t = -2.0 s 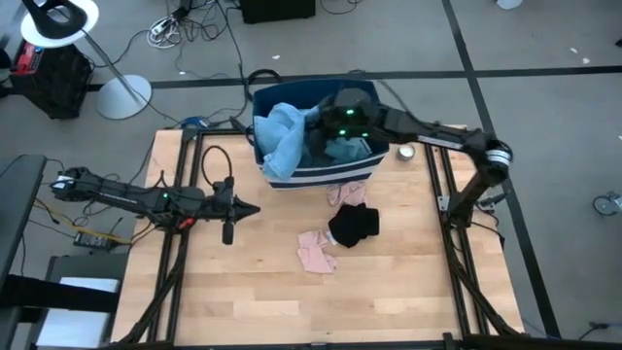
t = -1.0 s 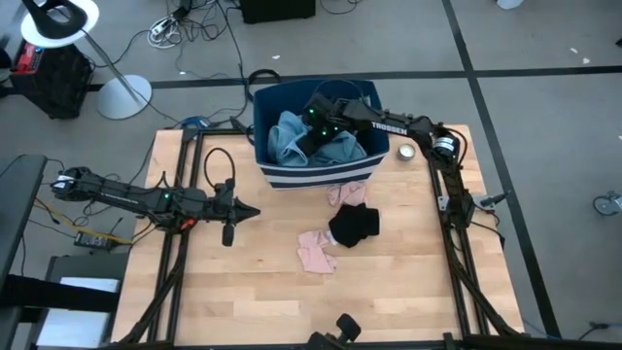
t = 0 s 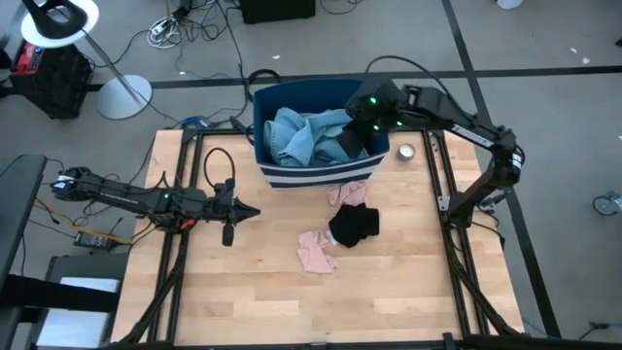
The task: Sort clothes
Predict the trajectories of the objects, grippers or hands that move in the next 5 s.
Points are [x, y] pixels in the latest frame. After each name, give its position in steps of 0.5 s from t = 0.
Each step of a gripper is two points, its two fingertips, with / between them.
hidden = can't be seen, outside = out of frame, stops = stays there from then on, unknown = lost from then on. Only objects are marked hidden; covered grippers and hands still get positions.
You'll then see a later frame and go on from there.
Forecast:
black garment: [354, 225] [354, 225] [352, 225] [350, 227] [348, 228] [343, 230] [329, 209] [324, 167] [337, 121] [342, 120] [340, 137]
robot's right gripper: [337, 139]/[343, 132] [354, 182]/[360, 173] [352, 223]/[358, 214] [353, 229]/[359, 221] [347, 232]/[347, 232] [336, 224]/[336, 224] [327, 201]/[327, 201] [326, 144]/[326, 144] [341, 84]/[341, 84] [344, 89]/[344, 89] [332, 144]/[334, 142]

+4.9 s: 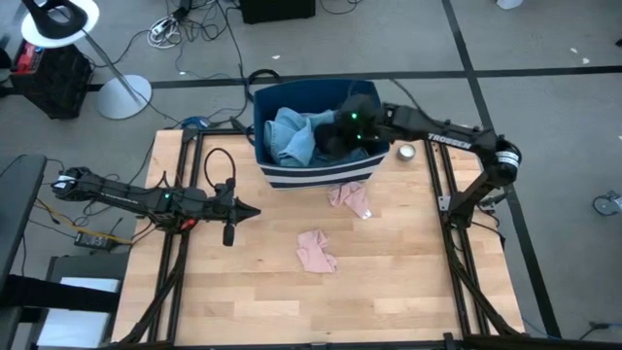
pink sock with white tag: [350, 196] [350, 196] [350, 196] [350, 196] [350, 196] [350, 196] [350, 196] [349, 196] [342, 199] [328, 205] [320, 189]
robot's right gripper: [333, 134]/[334, 133] [327, 138]/[333, 133] [344, 119]/[349, 113] [370, 148]/[376, 141] [374, 187]/[381, 179] [367, 199]/[373, 194] [365, 200]/[373, 194] [358, 205]/[367, 195] [348, 208]/[354, 201] [339, 213]/[339, 213] [321, 202]/[321, 202]

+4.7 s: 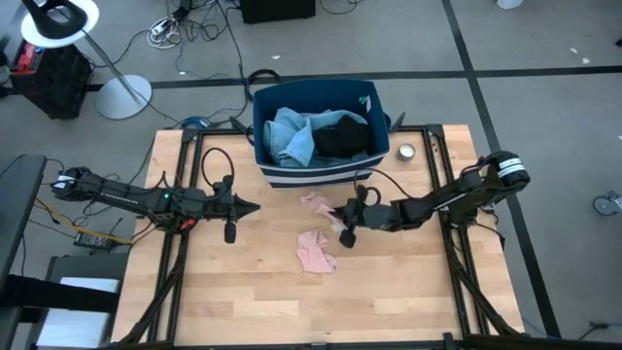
pink sock with white tag: [323, 208] [319, 177] [315, 146] [320, 106] [335, 101] [341, 113] [342, 124] stops
robot's right gripper: [330, 212]/[330, 211] [316, 191]/[316, 191] [313, 144]/[314, 143] [328, 88]/[329, 88] [343, 89]/[345, 88] [344, 106]/[351, 100] [341, 111]/[350, 103] [322, 165]/[325, 155] [320, 213]/[321, 202] [332, 235]/[332, 225] [332, 233]/[333, 222]

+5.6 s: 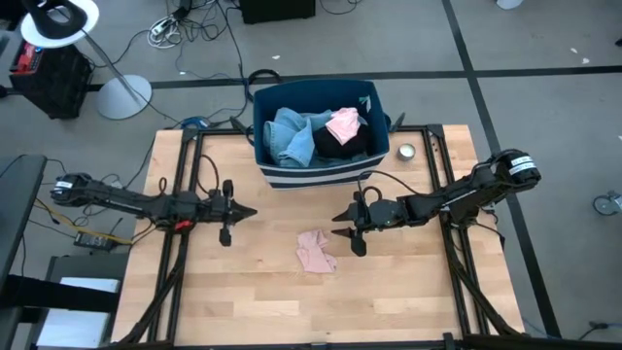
pink sock: [315, 253] [315, 253] [301, 252] [281, 236] [279, 178] [297, 118] [309, 103] [314, 112] [317, 119] stops
robot's right gripper: [331, 232]/[332, 222] [320, 242]/[320, 230] [300, 251]/[300, 238] [277, 231]/[277, 231] [280, 169]/[280, 168] [304, 99]/[304, 99] [317, 98]/[317, 97] [321, 109]/[323, 107] [324, 122]/[326, 119] [320, 126]/[322, 124] [318, 125]/[319, 123]

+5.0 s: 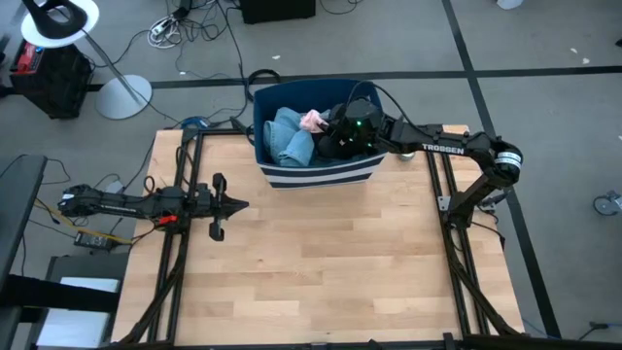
robot's right gripper: [318, 125]/[319, 123] [317, 127]/[319, 124] [318, 131]/[320, 128] [316, 127]/[320, 123] [322, 118]/[330, 109] [342, 145]/[348, 135] [352, 194]/[352, 192] [357, 210]/[357, 210] [373, 203]/[373, 203] [378, 204]/[378, 204] [379, 207]/[379, 207]

